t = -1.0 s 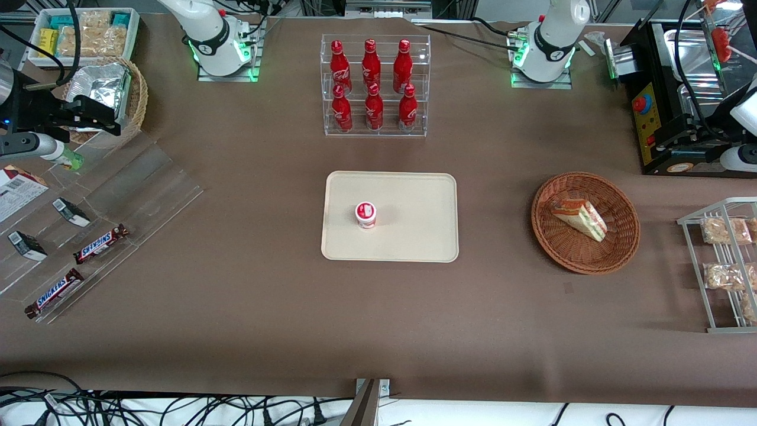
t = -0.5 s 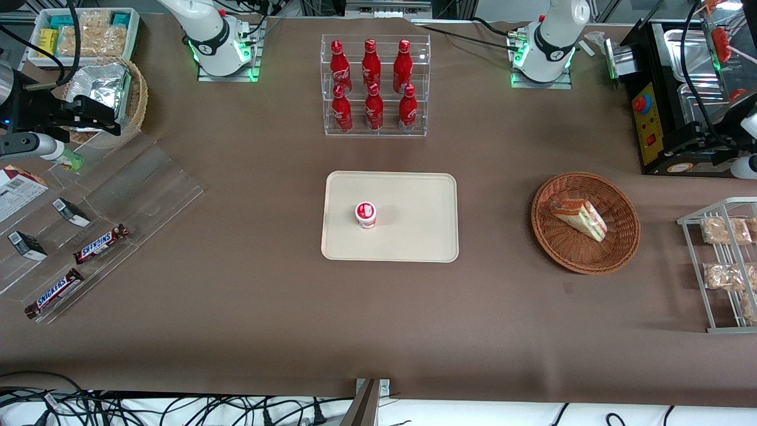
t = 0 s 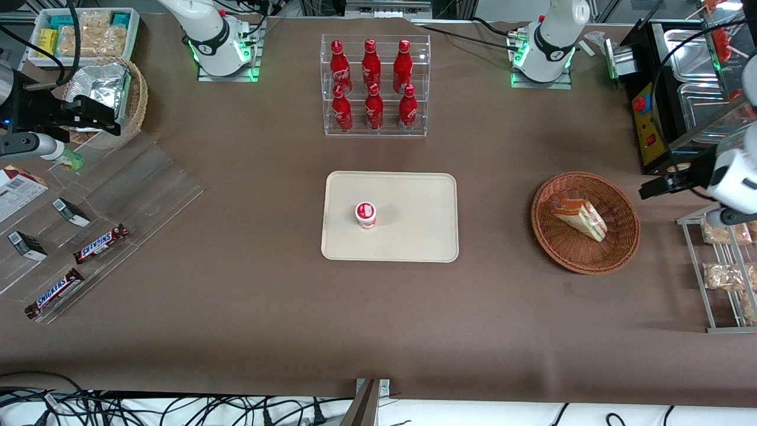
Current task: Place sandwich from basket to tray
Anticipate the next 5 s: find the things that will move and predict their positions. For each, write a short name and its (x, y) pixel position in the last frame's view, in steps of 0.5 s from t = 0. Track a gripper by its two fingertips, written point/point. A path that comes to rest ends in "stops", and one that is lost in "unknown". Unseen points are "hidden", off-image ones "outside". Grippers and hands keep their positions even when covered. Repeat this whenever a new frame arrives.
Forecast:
wrapped triangular sandwich: (581, 219) (581, 219) (581, 219) (581, 219) (581, 219) (581, 219) (585, 214) (591, 207) (558, 197) (502, 194) (460, 202)
gripper: (643, 195)/(684, 185) (616, 212)/(647, 192) (596, 218)/(619, 194) (579, 225)/(599, 201) (570, 226)/(590, 204) (573, 223)/(586, 208) (586, 218)/(593, 211) (595, 207)/(601, 202) (558, 188)/(567, 186) (495, 177)/(503, 177) (452, 183)/(460, 184)

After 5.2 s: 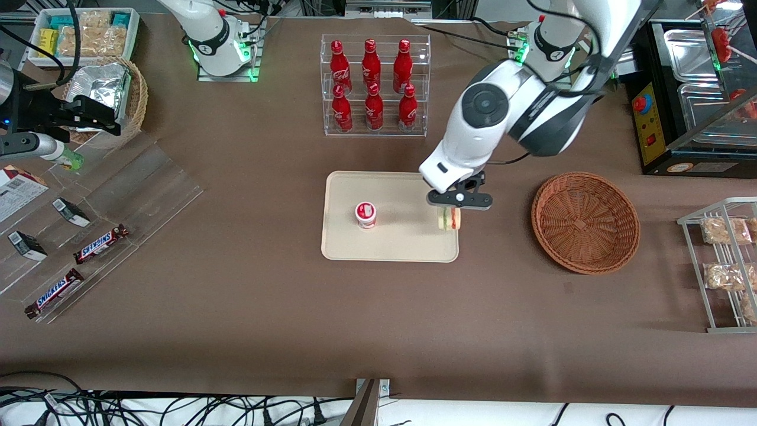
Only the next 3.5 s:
wrapped triangular sandwich: (448, 206) (430, 214) (422, 214) stops
gripper: (444, 190)/(451, 191) (425, 203)/(432, 203) (418, 206)/(425, 206) (415, 206)/(427, 206) (414, 218)/(447, 215) (467, 221)/(504, 209) (504, 221)/(542, 204) (551, 212)/(591, 198)

